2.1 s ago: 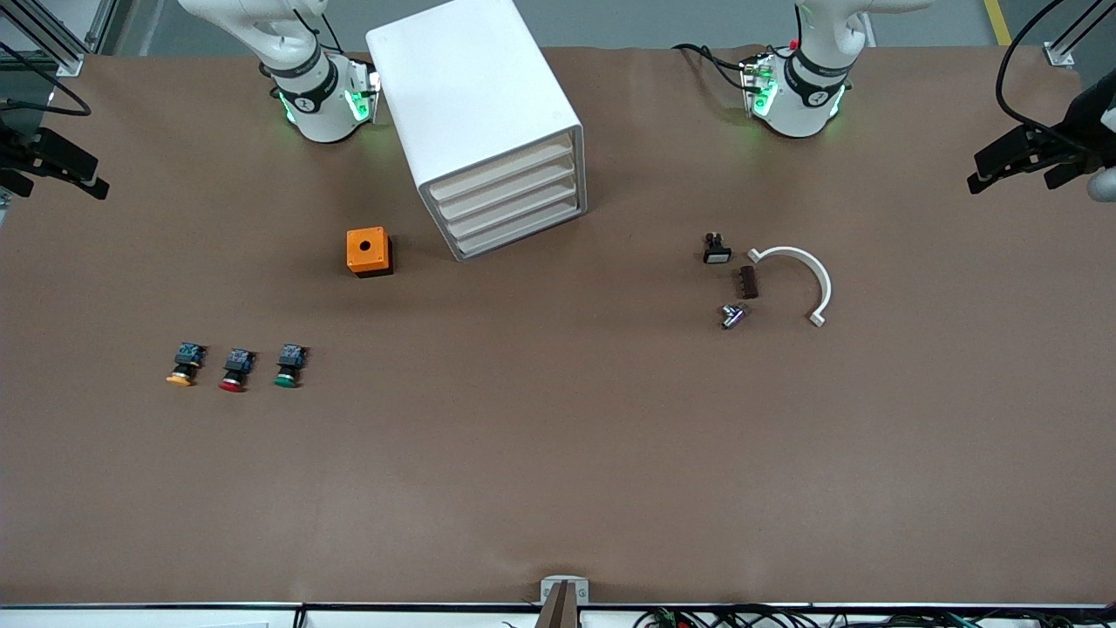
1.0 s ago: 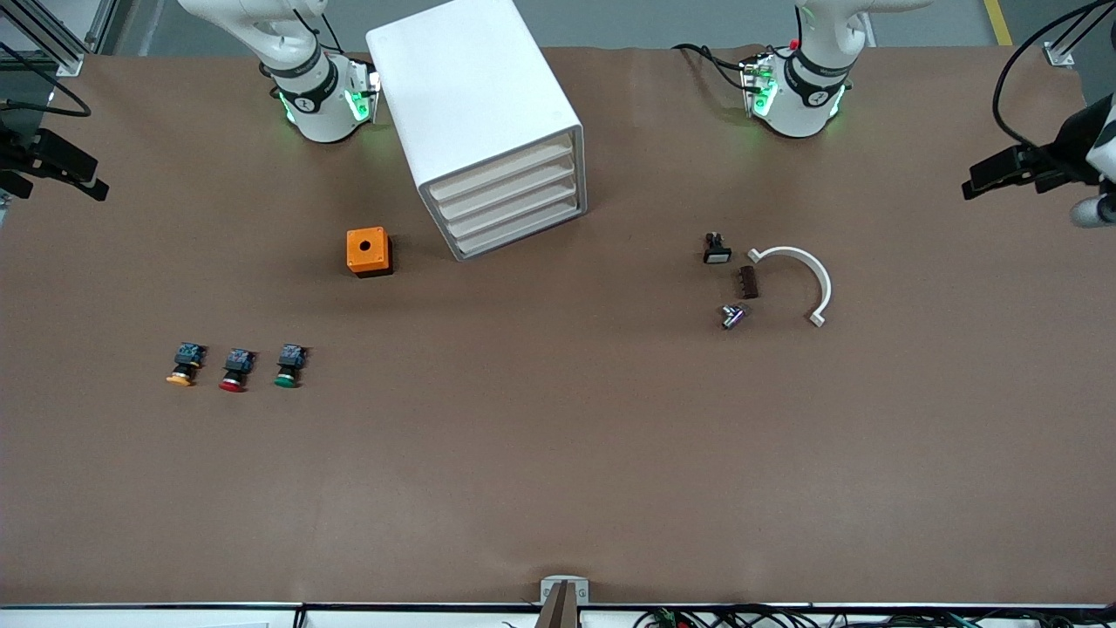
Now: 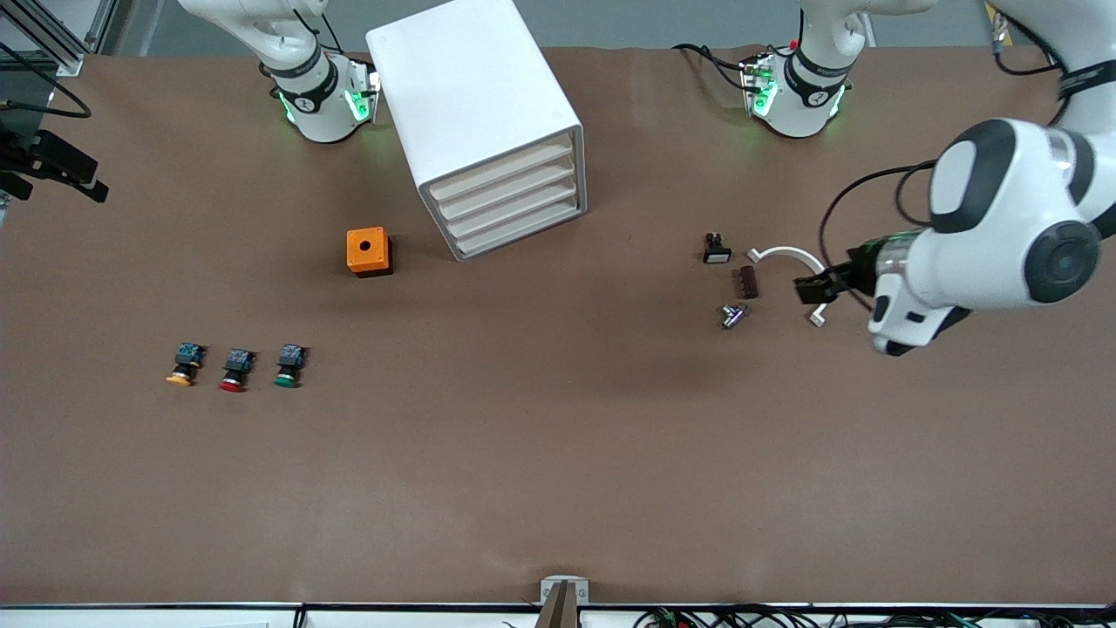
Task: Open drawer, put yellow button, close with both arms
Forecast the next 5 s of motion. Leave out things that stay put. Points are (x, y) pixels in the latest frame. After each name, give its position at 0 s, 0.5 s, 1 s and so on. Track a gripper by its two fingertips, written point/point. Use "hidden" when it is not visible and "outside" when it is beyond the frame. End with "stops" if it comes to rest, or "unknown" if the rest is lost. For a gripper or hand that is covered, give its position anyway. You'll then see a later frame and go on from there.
white drawer: (476, 110) (476, 110) (476, 110) (476, 110) (476, 110) (476, 110) (476, 110) (476, 110) (485, 128) (499, 157) (514, 186)
robot's left gripper: (796, 285)/(843, 257) (694, 295)/(725, 248) (634, 282)/(648, 229) (603, 236)/(610, 194) (575, 204)/(582, 166) (557, 181)/(561, 158) (550, 168)/(553, 146) (543, 152)/(545, 133) (544, 144)/(544, 140) (561, 173)/(562, 169) (584, 208)/(584, 205)
robot's right gripper: (32, 193)/(102, 196) (32, 194)/(103, 196) (33, 194)/(104, 196) (32, 194)/(103, 196) (28, 195)/(100, 198) (34, 206)/(103, 210) (38, 217)/(106, 221) (46, 239)/(113, 243) (68, 260)/(131, 264) (74, 275)/(135, 281) (95, 310)/(149, 315)

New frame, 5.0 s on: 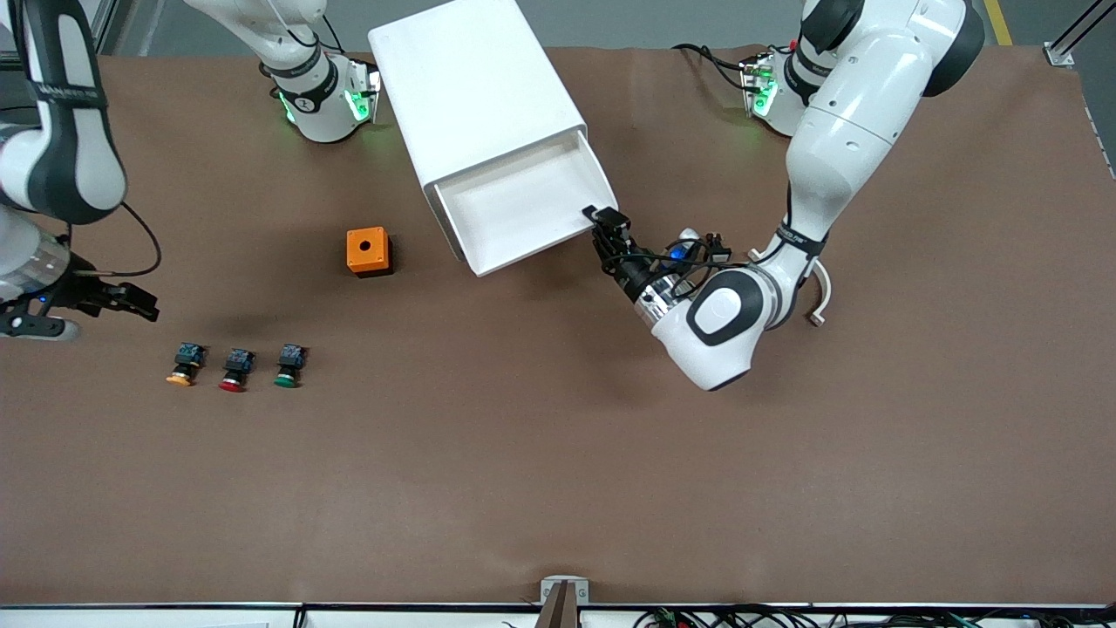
white drawer: (514, 187) (519, 200) (523, 211) stops
yellow push button: (185, 365) (185, 365) (184, 365) (181, 366) (177, 367) (175, 367) (176, 357) (226, 306) (305, 272) (406, 239) (489, 214)
robot's left gripper: (584, 209)/(585, 206) (593, 223)/(594, 219) (604, 244)/(606, 226) (617, 269)/(627, 233) (644, 285)/(666, 240) (660, 307)/(695, 267) (673, 346)/(712, 310) (673, 353)/(716, 320) (684, 358)/(729, 327) (657, 330)/(704, 304) (642, 318)/(694, 297)
robot's right gripper: (96, 311)/(150, 315) (144, 328)/(191, 334) (156, 345)/(201, 351) (166, 348)/(209, 354) (187, 345)/(205, 348) (169, 347)/(188, 349) (179, 330)/(199, 334) (237, 271)/(258, 280) (322, 237)/(343, 248) (424, 197)/(447, 205) (503, 187)/(525, 195)

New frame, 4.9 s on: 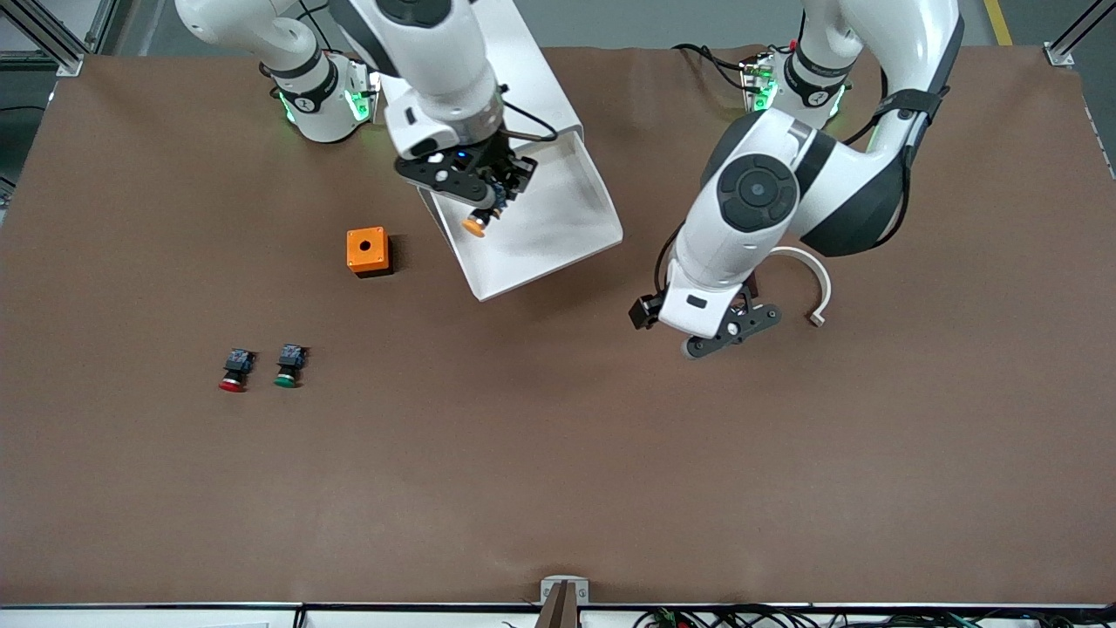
white drawer: (523, 211) (523, 211) (523, 211) (523, 211) (523, 211) (523, 211) (523, 211) (517, 202) (506, 187) (494, 161) (481, 126)
yellow push button: (483, 215) (507, 213) (520, 217) (521, 220) (523, 223) (523, 223) (523, 223) (517, 215) (506, 202) (493, 177) hidden
robot's left gripper: (647, 323)/(699, 300) (630, 310)/(681, 287) (627, 308)/(676, 283) (613, 307)/(662, 283) (602, 303)/(652, 281) (589, 300)/(637, 278) (575, 291)/(624, 271) (555, 273)/(603, 256) (541, 259)/(590, 245) (514, 227)/(563, 215) (500, 205)/(548, 195)
robot's right gripper: (490, 186)/(512, 193) (525, 183)/(546, 192) (529, 192)/(549, 202) (526, 197)/(546, 206) (519, 192)/(556, 209) (506, 189)/(558, 204) (426, 209)/(484, 217) (289, 250)/(353, 248) (96, 252)/(163, 244) (61, 251)/(127, 248) (54, 254)/(123, 251)

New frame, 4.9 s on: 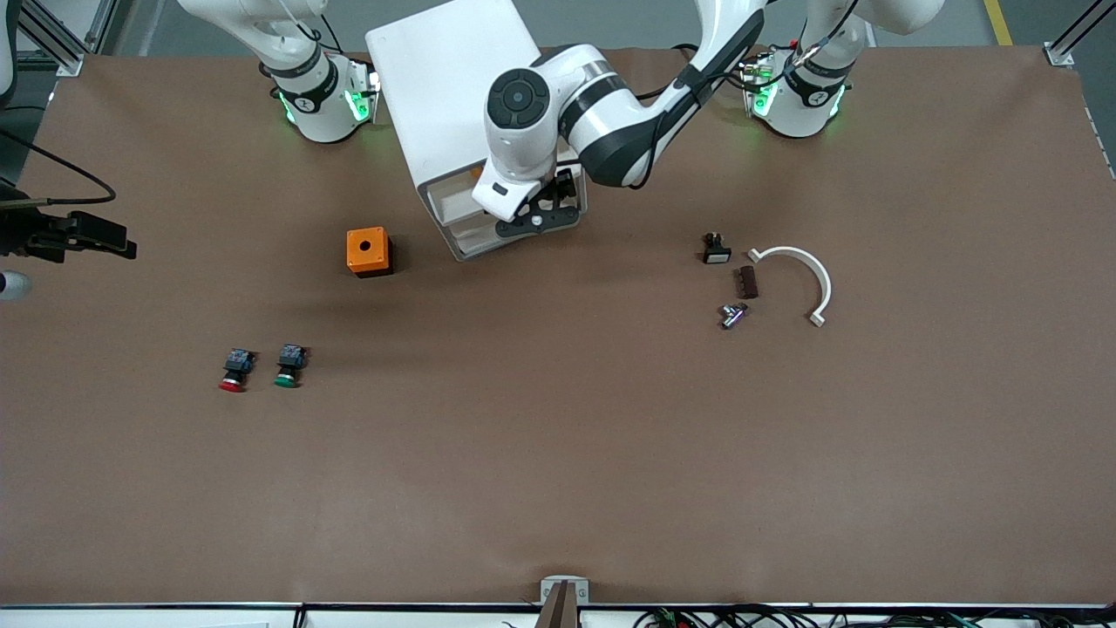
white drawer: (483, 133) (476, 110) stops
robot's left gripper: (504, 211)/(553, 202) (494, 196)/(542, 187) (489, 190)/(537, 179) (495, 203)/(542, 190) (535, 264)/(581, 242) (635, 333)/(676, 299) (714, 340)/(761, 311) (831, 295)/(889, 290) (918, 273)/(979, 269) (936, 259)/(998, 253) (948, 252)/(1014, 247)
robot's right gripper: (64, 255)/(131, 251) (28, 245)/(101, 241) (32, 227)/(106, 222) (16, 213)/(90, 211) (25, 199)/(97, 196) (36, 192)/(107, 188) stops

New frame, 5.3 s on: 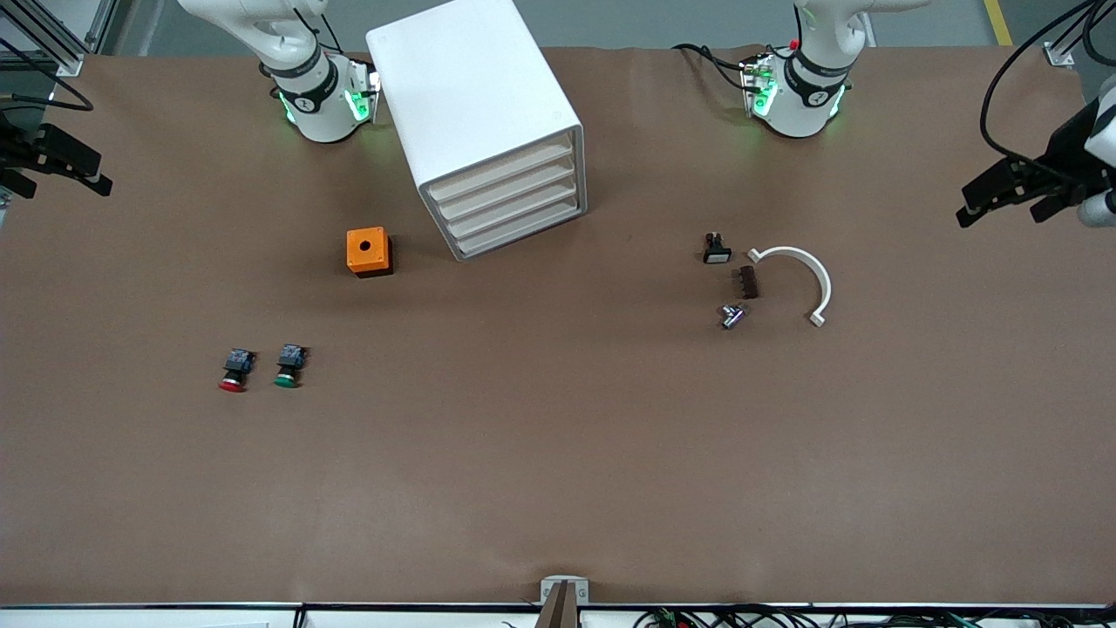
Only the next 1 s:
robot's left gripper: (962, 221)/(1030, 216) (962, 198)/(1031, 193) (961, 199)/(1030, 194)

